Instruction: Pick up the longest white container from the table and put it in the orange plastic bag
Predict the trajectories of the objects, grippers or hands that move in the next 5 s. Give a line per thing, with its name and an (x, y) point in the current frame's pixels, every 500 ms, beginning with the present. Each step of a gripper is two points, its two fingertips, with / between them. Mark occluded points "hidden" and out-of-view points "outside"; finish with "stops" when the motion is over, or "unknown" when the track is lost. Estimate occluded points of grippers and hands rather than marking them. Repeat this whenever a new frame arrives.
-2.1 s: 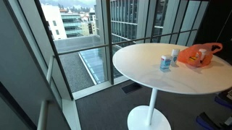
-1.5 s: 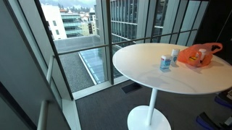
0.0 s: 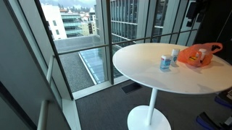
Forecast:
tall white bottle with blue label: (175, 57) (175, 57) (175, 57) (175, 57) (175, 57) (175, 57) (175, 57) (175, 57) (174, 56) (175, 47) (178, 37)
gripper: (199, 23)/(190, 27) (196, 24)/(187, 28) (188, 29)/(180, 33) (184, 38)/(177, 40) (182, 44)/(177, 47) (180, 48)/(176, 51) (178, 51)/(176, 53) (177, 49)/(175, 51) (176, 49)/(174, 51) (175, 42)/(174, 44) (181, 29)/(179, 31)

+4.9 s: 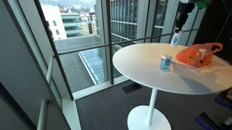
tall white bottle with blue label: (176, 38) (187, 30) (196, 31) (205, 35) (208, 39) (207, 42) (204, 45) (194, 48) (189, 51) (189, 53) (188, 55)
gripper: (179, 31)/(177, 32) (192, 22)/(189, 23) (200, 23)/(197, 24) (210, 27)/(206, 28) (215, 31)/(211, 32) (212, 34)/(208, 35) (209, 39)/(204, 40) (198, 41)/(195, 42) (191, 43)/(188, 44) (192, 46)/(188, 47) (194, 45)/(188, 46)

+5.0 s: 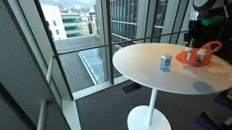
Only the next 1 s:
gripper: (194, 45)/(188, 46) (195, 38)/(186, 41) (192, 35)/(184, 38)

